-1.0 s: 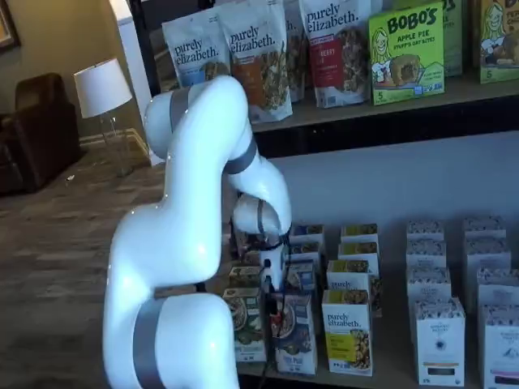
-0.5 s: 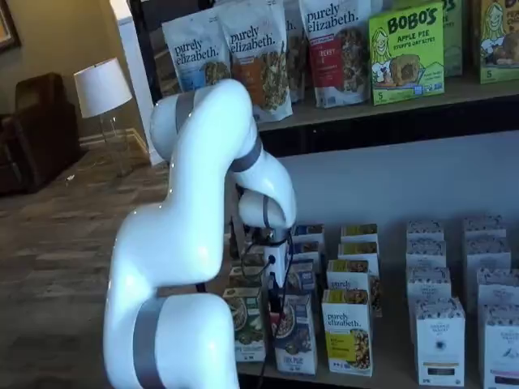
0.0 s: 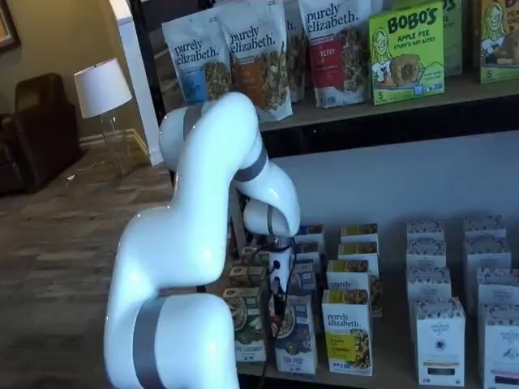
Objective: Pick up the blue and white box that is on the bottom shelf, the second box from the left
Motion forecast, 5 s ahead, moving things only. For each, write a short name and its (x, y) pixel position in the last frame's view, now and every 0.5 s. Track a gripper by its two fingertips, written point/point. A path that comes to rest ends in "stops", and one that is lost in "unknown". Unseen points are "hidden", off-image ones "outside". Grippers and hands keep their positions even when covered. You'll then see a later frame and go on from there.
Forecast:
gripper: (280, 312)/(286, 289) (281, 307)/(287, 285) (282, 312)/(288, 290) (284, 318)/(290, 298) (285, 321)/(291, 300) (285, 323)/(290, 302) (285, 323)/(290, 305) stops

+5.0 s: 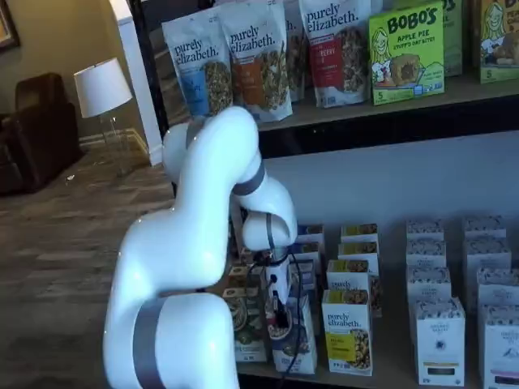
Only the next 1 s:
gripper: (284, 321)/(287, 308) (276, 322)/(280, 308) (271, 320)/(275, 306)

